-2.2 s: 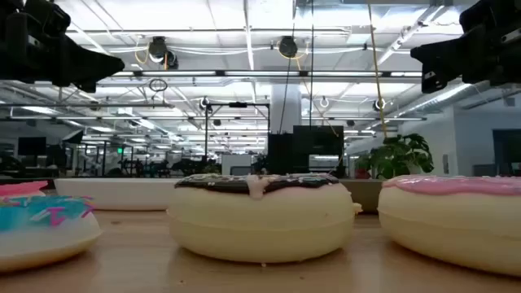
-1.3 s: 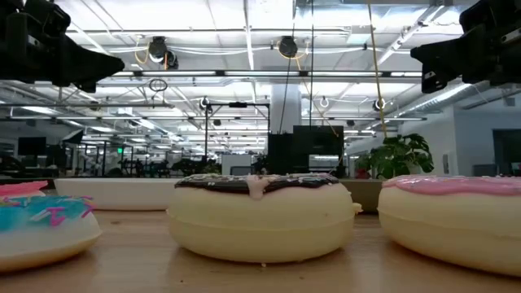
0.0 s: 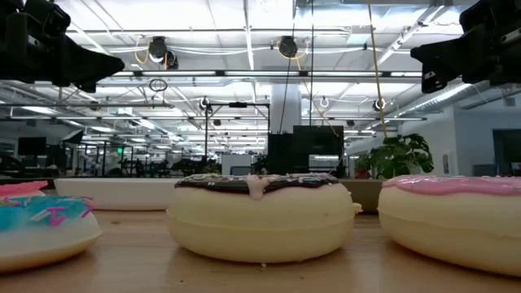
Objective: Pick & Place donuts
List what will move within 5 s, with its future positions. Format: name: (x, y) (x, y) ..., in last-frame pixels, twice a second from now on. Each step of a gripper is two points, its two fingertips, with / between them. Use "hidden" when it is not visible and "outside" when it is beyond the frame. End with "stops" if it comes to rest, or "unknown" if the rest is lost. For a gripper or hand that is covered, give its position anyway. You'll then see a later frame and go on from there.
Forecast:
robot's left gripper: (127, 65)/(125, 63) (127, 65)/(125, 63) (127, 65)/(125, 63) (127, 65)/(125, 63) (127, 65)/(125, 63) (127, 53)/(125, 51) (129, 52)/(128, 49) (132, 75)/(132, 72) (132, 66)/(131, 64) stops
robot's right gripper: (418, 77)/(418, 77) (418, 77)/(418, 77) (418, 77)/(418, 77) (418, 77)/(418, 77) (418, 77)/(418, 77) (419, 76)/(419, 76) (419, 53)/(419, 53) (417, 69)/(417, 69) (406, 61)/(406, 61) (428, 44)/(428, 44) (500, 70)/(499, 70)

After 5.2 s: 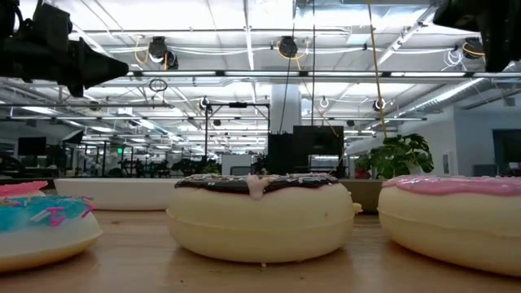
blue frosted donut: hidden hidden hidden hidden hidden (504, 77) (352, 107) (360, 162) (370, 179) (366, 182) (362, 185)
robot's right gripper: (516, 75)/(501, 80) outside/(496, 98) outside outside outside outside (353, 121)/(352, 122) (358, 176)/(358, 176) (369, 191)/(368, 192) (357, 175)/(353, 182) (360, 77)/(355, 94)

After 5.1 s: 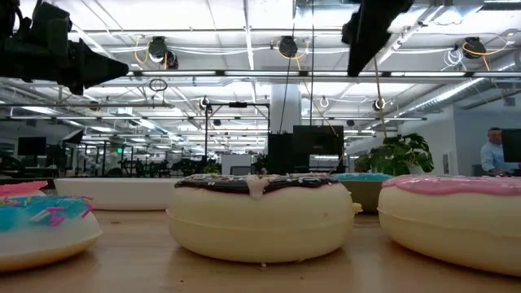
pink frosted donut: (456, 222) (456, 222) (456, 222) (456, 222) (456, 222) (456, 222) (456, 222) (456, 223) (462, 187) (442, 81) (385, 10)
robot's right gripper: (364, 62)/(356, 81) (389, 84)/(387, 86) (348, 45)/(345, 50) (363, 45)/(363, 45) (386, 62)/(386, 63) (422, 50)/(364, 82) (441, 140)/(361, 154) (475, 266)/(383, 238) (466, 290)/(402, 267) (411, 46)/(404, 51) (358, 33)/(357, 34)

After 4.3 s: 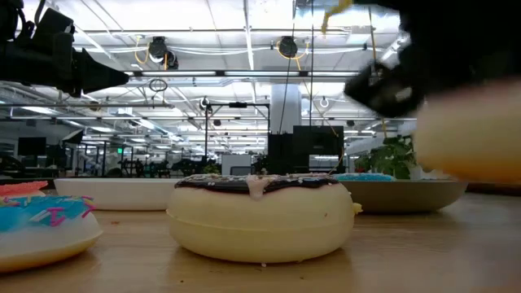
pink frosted donut: (471, 133) (397, 2) (367, 20) (361, 73) (354, 126) (348, 179) (338, 180) stops
robot's right gripper: (461, 184)/(455, 185) outside/(363, 1) (351, 46)/(350, 47) (309, 149)/(309, 149) (318, 209)/(317, 209) (344, 201)/(335, 200) (331, 153)/(321, 161) (353, 23)/(349, 38) (377, 30)/(376, 31) outside (281, 30)/(281, 30)

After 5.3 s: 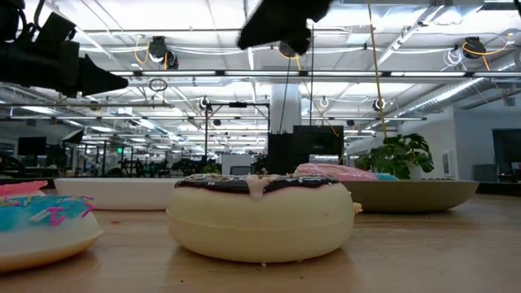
chocolate frosted donut: (260, 218) (260, 218) (260, 219) (259, 219) (258, 220) (261, 218) (262, 218) (265, 200) (314, 50) (357, 17) (410, 124)
robot's right gripper: (236, 51)/(236, 51) (202, 76)/(202, 76) (214, 120)/(211, 124) (245, 220)/(223, 209) (243, 227)/(224, 220) (235, 154)/(216, 166) (257, 242)/(231, 236) (254, 257)/(238, 261) (279, 72)/(276, 76) (347, 33)/(346, 34) (396, 142)/(395, 142)

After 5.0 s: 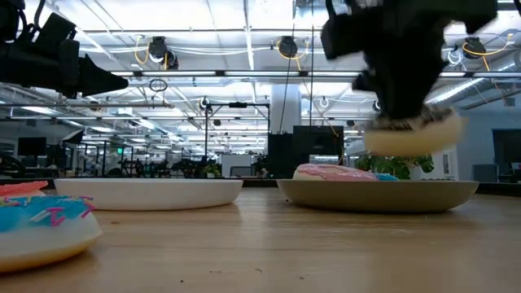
chocolate frosted donut: (414, 133) (433, 169) (436, 175) (422, 174) stops
robot's left gripper: (131, 84)/(132, 83) (131, 84)/(132, 83) (131, 84)/(132, 83) (131, 84)/(132, 83) (131, 84)/(132, 83) (131, 84)/(132, 83) (130, 82)/(131, 81) (129, 65)/(130, 64) (130, 84)/(131, 83) (132, 58)/(132, 56) (157, 18)/(158, 16)
robot's right gripper: (401, 150)/(401, 150) (428, 201)/(427, 201) (425, 187)/(414, 190) (404, 159)/(394, 165) (376, 117)/(371, 126) (365, 36)/(365, 37) (376, 67)/(376, 67) (378, 74)/(378, 74) (397, 37)/(397, 37) (407, 36)/(407, 36) (402, 54)/(402, 54)

